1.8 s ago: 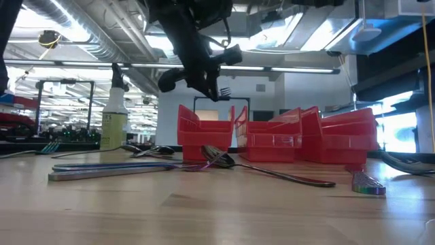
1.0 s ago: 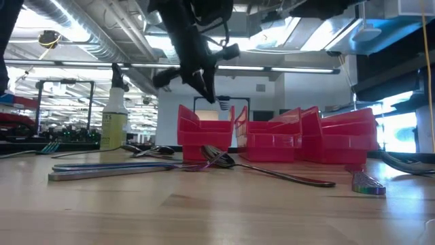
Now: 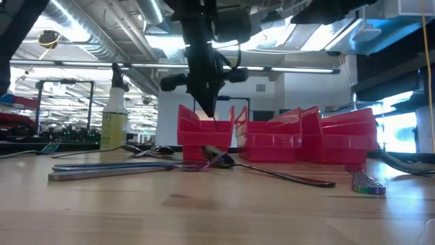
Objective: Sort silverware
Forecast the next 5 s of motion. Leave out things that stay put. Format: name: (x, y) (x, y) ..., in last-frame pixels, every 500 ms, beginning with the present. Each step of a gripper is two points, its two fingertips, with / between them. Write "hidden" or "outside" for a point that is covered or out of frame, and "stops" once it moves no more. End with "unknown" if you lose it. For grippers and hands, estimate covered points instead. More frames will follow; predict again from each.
silver fork: (213, 118) (222, 120) (230, 129) (229, 131) hidden hidden hidden hidden hidden hidden hidden
red plastic bin: (206, 133) (220, 133) (226, 133) (222, 134) (218, 134) (222, 135) stops
red plastic bin: (269, 136) (275, 136) (281, 136) stops
robot's left gripper: (211, 116)/(211, 116) (221, 119)/(221, 119) (231, 132)/(231, 132) (229, 132)/(231, 132) (225, 134)/(237, 132) (223, 97)/(234, 93) (199, 72)/(204, 75) (188, 70)/(187, 67) (129, 101)/(129, 101) (89, 125)/(89, 125) (50, 121)/(50, 121)
robot's right gripper: (293, 17)/(297, 16) (292, 16)/(296, 15) (292, 15)/(296, 14) (292, 14)/(296, 14) (292, 14)/(296, 14) (294, 19)/(299, 19) (289, 51)/(292, 55) (255, 57)/(259, 63) (218, 66)/(223, 72) (194, 78)/(194, 78) (201, 109)/(201, 109)

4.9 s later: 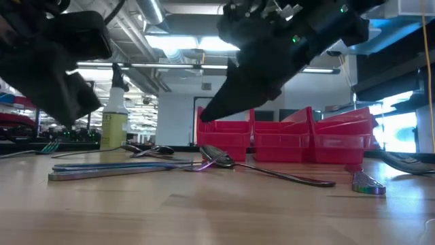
iridescent fork: (145, 164) (145, 164) (147, 159) (148, 155) (147, 155) (152, 156) (158, 157) (162, 150) (167, 143) stops
robot's left gripper: (65, 123)/(65, 123) (41, 122)/(41, 122) (37, 133)/(37, 133) (42, 148)/(42, 148) (43, 149)/(46, 127) (37, 150)/(53, 112) (84, 138)/(103, 101) (92, 133)/(112, 94) (118, 132)/(140, 100) (119, 124)/(143, 87) (116, 134)/(143, 96)
robot's right gripper: (202, 107)/(202, 107) (213, 128)/(213, 128) (213, 143)/(213, 143) (214, 150)/(214, 150) (214, 150)/(214, 150) (215, 150)/(215, 150) (215, 151)/(215, 151) (222, 159)/(222, 159) stops

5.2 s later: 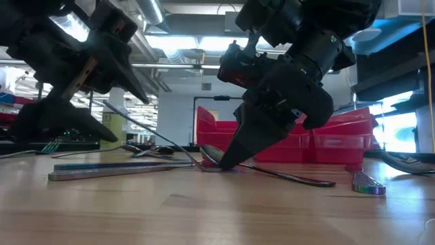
robot's left gripper: (116, 139)/(144, 102) (130, 123)/(142, 106) (140, 110)/(144, 103) (130, 123)/(137, 113) (122, 135)/(138, 116) (113, 136)/(132, 115) (115, 136)/(133, 116) (125, 136)/(142, 117) (129, 136)/(145, 118) (141, 122)/(143, 119) (143, 120)/(143, 120)

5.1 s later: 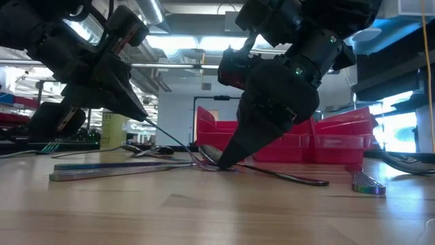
iridescent fork: (169, 135) (166, 132) (166, 112) (183, 72) (201, 67) (210, 75) (217, 87) (222, 103) (224, 118) (226, 118) (230, 116)
robot's left gripper: (143, 120)/(143, 120) (145, 116)/(145, 116) (130, 95)/(130, 95) (160, 49)/(160, 49) (188, 54)/(188, 54) (205, 57)/(205, 57) (215, 80)/(215, 80) (222, 99)/(222, 99) (224, 114)/(224, 114) (223, 115)/(223, 115) (225, 108)/(225, 108)
robot's right gripper: (220, 157)/(220, 157) (209, 104)/(211, 108) (225, 33)/(228, 36) outside (285, 0)/outside (294, 13)/(297, 11) (309, 33)/(311, 31) (318, 42)/(319, 39) (319, 37)/(320, 34) (322, 35)/(323, 32) (323, 36)/(325, 32)

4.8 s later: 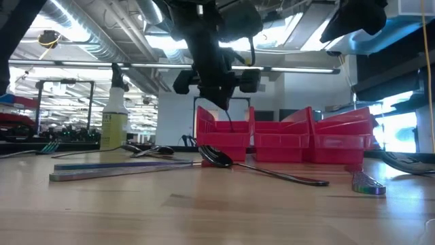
robot's left gripper: (226, 108)/(226, 108) (232, 112)/(232, 112) (234, 113)/(234, 113) (230, 115)/(240, 113) (221, 78)/(232, 76) (208, 33)/(213, 31) outside (199, 19)/(201, 13) (198, 45)/(199, 37) (174, 44)/(169, 39) (142, 60)/(142, 60)
robot's right gripper: (323, 36)/(324, 32) (323, 36)/(325, 32) (323, 36)/(325, 32) (323, 36)/(325, 32) (326, 40)/(326, 38) (338, 45)/(336, 47) (344, 50)/(341, 51) (342, 48)/(339, 50) (338, 44)/(336, 47) (332, 38)/(329, 42) (309, 14)/(305, 17)

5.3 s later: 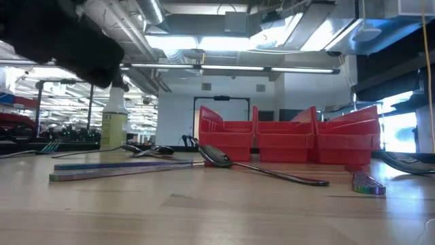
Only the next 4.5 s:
dark metal spoon: (261, 169) (261, 169) (261, 169) (261, 169) (261, 169) (261, 169) (261, 169) (266, 171) (282, 174) (286, 175)
iridescent knife with textured handle: (364, 180) (364, 180) (364, 180) (364, 180) (364, 180) (364, 180) (364, 180) (364, 180) (371, 181) (372, 182)
robot's left gripper: (120, 54)/(120, 54) (79, 92)/(79, 92) (104, 96)/(104, 96) (96, 91)/(96, 91) (97, 98)/(97, 98) (97, 99)/(97, 99) (98, 99)/(98, 99) (96, 104)/(96, 104) (87, 114)/(79, 103) (92, 86)/(37, 38)
robot's right gripper: outside (212, 22)/(212, 29) (169, 65)/(164, 72) (162, 139)/(153, 137) (154, 151)/(146, 147) (153, 149)/(147, 145) (163, 156)/(155, 153) (169, 161)/(160, 160) (176, 159)/(169, 159) (169, 154)/(161, 153)

